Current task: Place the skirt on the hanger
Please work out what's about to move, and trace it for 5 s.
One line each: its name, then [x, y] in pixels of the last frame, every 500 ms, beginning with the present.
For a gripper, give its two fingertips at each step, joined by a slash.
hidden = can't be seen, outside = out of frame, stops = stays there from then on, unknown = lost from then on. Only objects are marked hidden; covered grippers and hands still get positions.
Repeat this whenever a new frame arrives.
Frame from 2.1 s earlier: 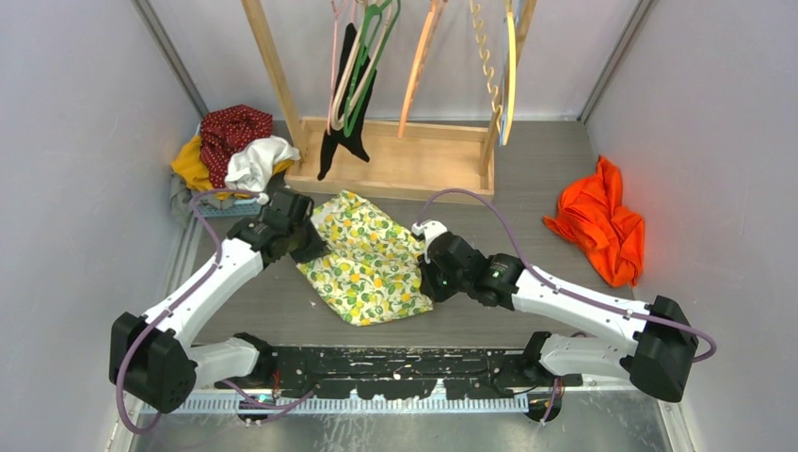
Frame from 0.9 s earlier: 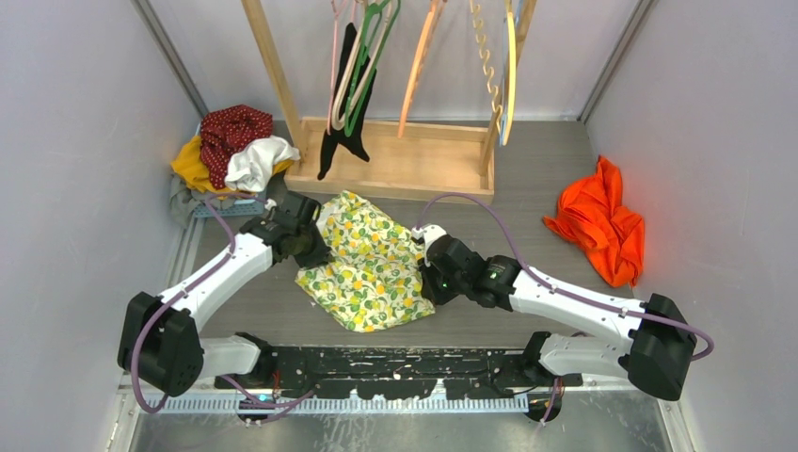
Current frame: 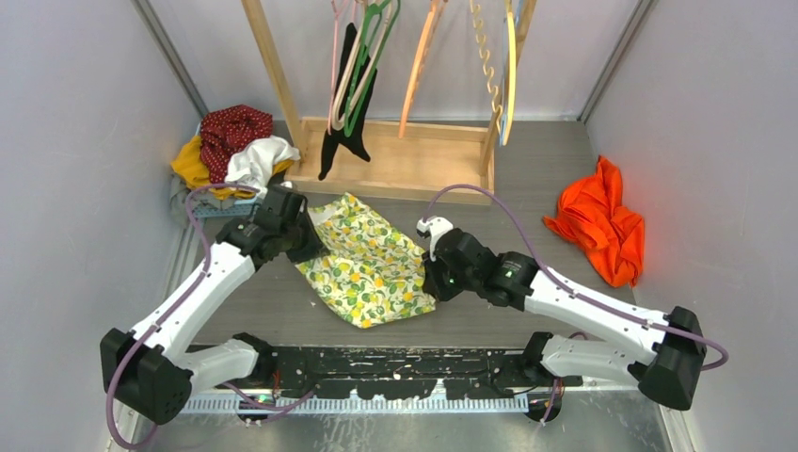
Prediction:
lemon-print skirt: [365, 263] [371, 262] [380, 249] [414, 247] [413, 254] [413, 255] [413, 255] [413, 255] [405, 240] [392, 239] [395, 217]
robot's left gripper: [326, 252]/[327, 252] [321, 225]/[322, 224] [326, 195]/[328, 195] [340, 210]/[340, 209] [358, 241]/[371, 235] [379, 228]/[395, 220] [384, 229]/[396, 224] [393, 227]/[393, 227] [378, 183]/[378, 182] [335, 155]/[336, 154] [326, 105]/[327, 105]
robot's right gripper: [425, 288]/[425, 288] [427, 261]/[427, 261] [436, 222]/[436, 221] [446, 225]/[446, 225] [453, 270]/[453, 270] [452, 275]/[452, 275] [450, 277]/[450, 277] [449, 277]/[449, 277] [454, 249]/[455, 248] [473, 219]/[473, 219] [468, 164]/[469, 164]

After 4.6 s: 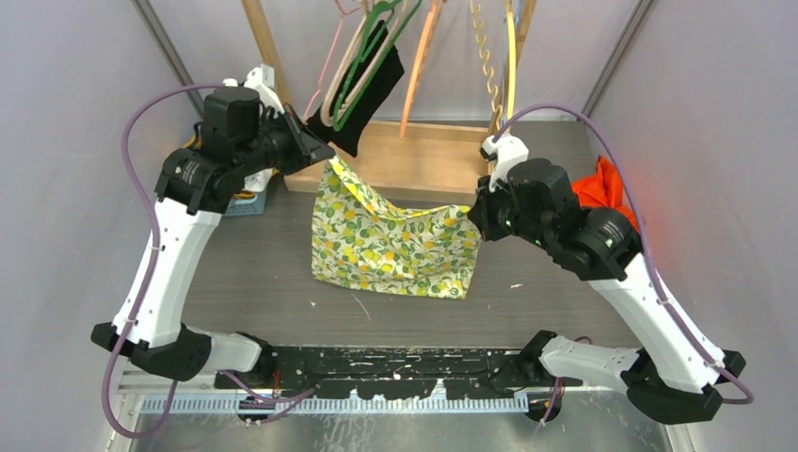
lemon-print skirt: [388, 241] [398, 208] [403, 221] [399, 264] [401, 290] stops
light blue wire hanger: [505, 69] [505, 69] [505, 69] [505, 69] [505, 69] [505, 69] [505, 69] [500, 66] [491, 59] [487, 57] [485, 56]
robot's left gripper: [332, 151]/[332, 151] [328, 97]/[328, 97] [324, 208]/[324, 208] [332, 289]/[334, 287] [324, 295]/[331, 291] [342, 272]/[346, 270] [345, 269]/[348, 267] [344, 271]/[347, 269] stops
robot's right gripper: [471, 213]/[472, 213] [473, 148]/[473, 148] [462, 232]/[463, 232] [448, 290]/[453, 289] [443, 265]/[453, 264] [507, 113]/[516, 113] [528, 76]/[536, 78] [510, 73]/[519, 76] [485, 80]/[496, 84] [473, 73]/[484, 77] [459, 74]/[470, 79]

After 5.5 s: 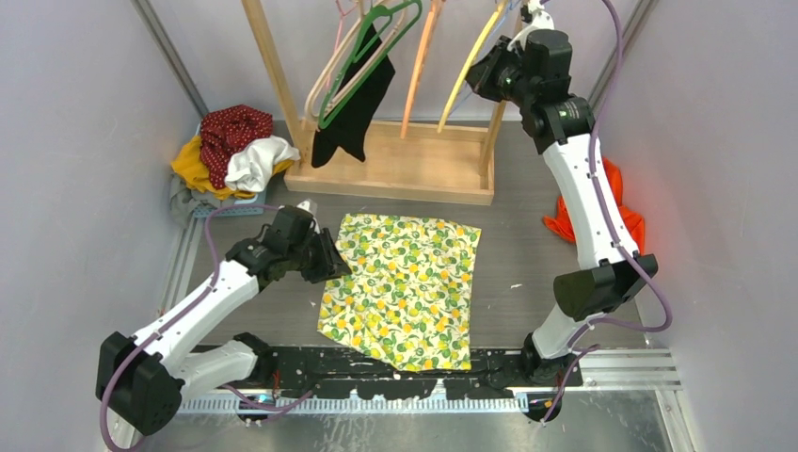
light blue wire hanger: [486, 56] [506, 65] [526, 72] [508, 134] [466, 231] [422, 282] [382, 322] [374, 352] [375, 367] stops
robot's left gripper: [341, 275]/[350, 271] [343, 275]/[350, 272] [343, 275]/[350, 271] [343, 274]/[351, 271] [344, 267]/[352, 264] [337, 271]/[343, 269] [336, 294]/[343, 292] [347, 327]/[350, 328] [338, 355]/[363, 362] [342, 356]/[353, 359] [342, 345]/[346, 346]
robot's right gripper: [467, 73]/[467, 74] [502, 88]/[502, 89] [529, 95]/[530, 95] [520, 174]/[521, 174] [479, 271]/[480, 271] [424, 334]/[424, 333] [405, 348]/[405, 348] [412, 374]/[412, 373] stops

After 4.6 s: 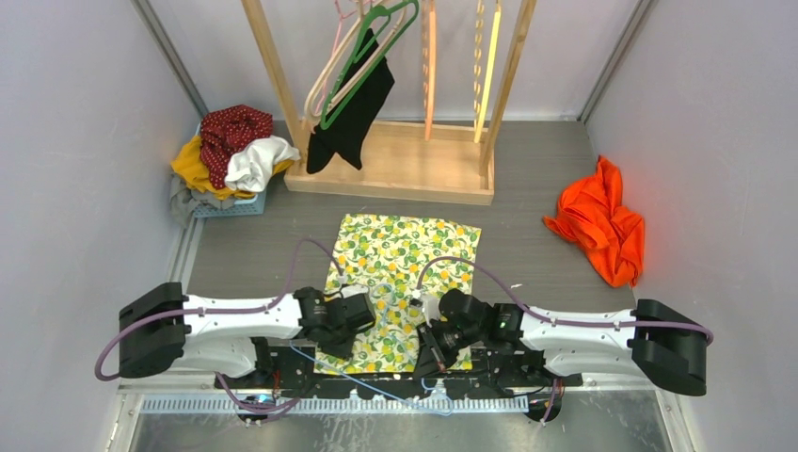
light blue wire hanger: [373, 367] [372, 365] [372, 365] [372, 365] [372, 363] [374, 360] [365, 362] [357, 363] [355, 360] stops
robot's left gripper: [344, 356]/[348, 357] [340, 343]/[352, 346] [340, 345]/[355, 348] [344, 346]/[344, 346] [345, 338]/[345, 338] [339, 326]/[339, 326] [337, 328]/[337, 328] [333, 329]/[333, 329] [332, 324]/[333, 324] [331, 319]/[331, 319] [332, 314]/[333, 314]
robot's right gripper: [415, 377]/[415, 377] [414, 375]/[414, 375] [412, 372]/[412, 372] [415, 372]/[415, 371] [417, 372]/[418, 372] [407, 373]/[407, 373] [388, 381]/[388, 380] stops

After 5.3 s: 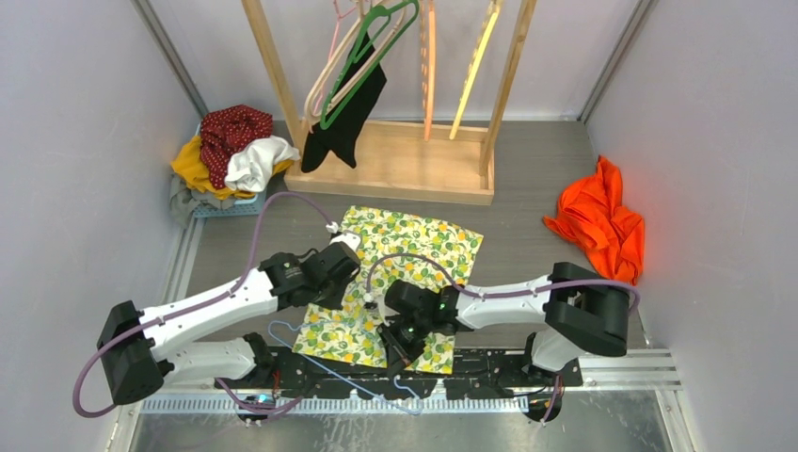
lemon-print skirt: [389, 291] [389, 291] [389, 291] [390, 287] [390, 286] [390, 284] [390, 284] [391, 283] [394, 279] [394, 281] [387, 241]
light blue wire hanger: [352, 358] [365, 350] [378, 326] [383, 310] [384, 307] [387, 301] [397, 305] [402, 281] [400, 257] [399, 251] [393, 204]
robot's left gripper: [337, 298]/[337, 298] [336, 306]/[336, 306] [344, 316]/[345, 317] [349, 324]/[350, 325] [344, 343]/[346, 343] [320, 346]/[321, 346] [311, 342]/[312, 342] [311, 336]/[311, 336] [310, 334]/[311, 334] [313, 313]/[314, 313] [312, 300]/[313, 300]
robot's right gripper: [390, 376]/[391, 376] [404, 359]/[405, 359] [416, 344]/[417, 343] [422, 325]/[422, 325] [424, 323]/[425, 322] [426, 319]/[427, 318] [437, 329]/[438, 328] [445, 301]/[446, 301] [441, 276]/[442, 275] [435, 278]/[436, 277] [432, 239]/[433, 238]

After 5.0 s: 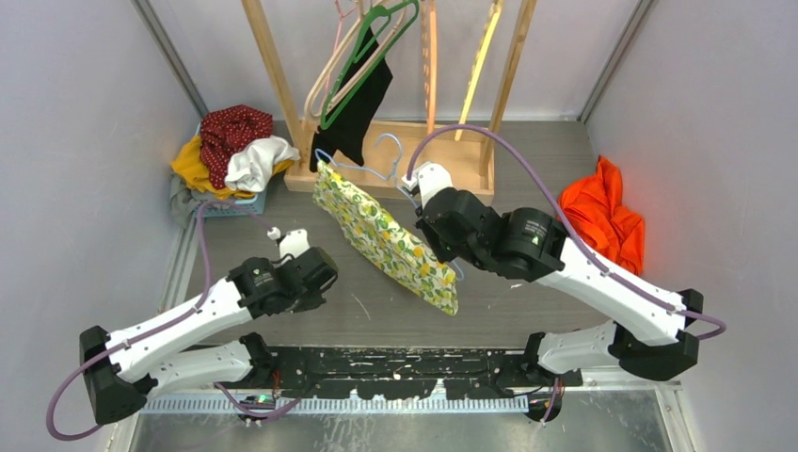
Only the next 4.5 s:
lemon-print skirt: [387, 237] [389, 222] [422, 191] [433, 160] [427, 132] [444, 125] [453, 120] [434, 108] [416, 100] [416, 104]
light blue wire hanger: [393, 200] [401, 174] [435, 140] [450, 110] [448, 72] [453, 59] [454, 53] [441, 44] [430, 40] [429, 50]
robot's left gripper: [314, 298]/[315, 298] [318, 284]/[319, 284] [316, 283]/[317, 283] [312, 284]/[313, 284] [311, 286]/[312, 286] [308, 288]/[309, 288] [306, 289]/[307, 288] [304, 287]/[304, 287] [311, 285]/[312, 285] [340, 262]/[344, 262]
robot's right gripper: [431, 235]/[431, 235] [438, 211]/[439, 210] [468, 189]/[469, 189] [468, 157]/[469, 156] [448, 118]/[449, 118] [470, 109]/[471, 110] [437, 96]/[438, 95] [429, 78]/[430, 78] [425, 87]/[426, 87] [424, 104]/[435, 103]

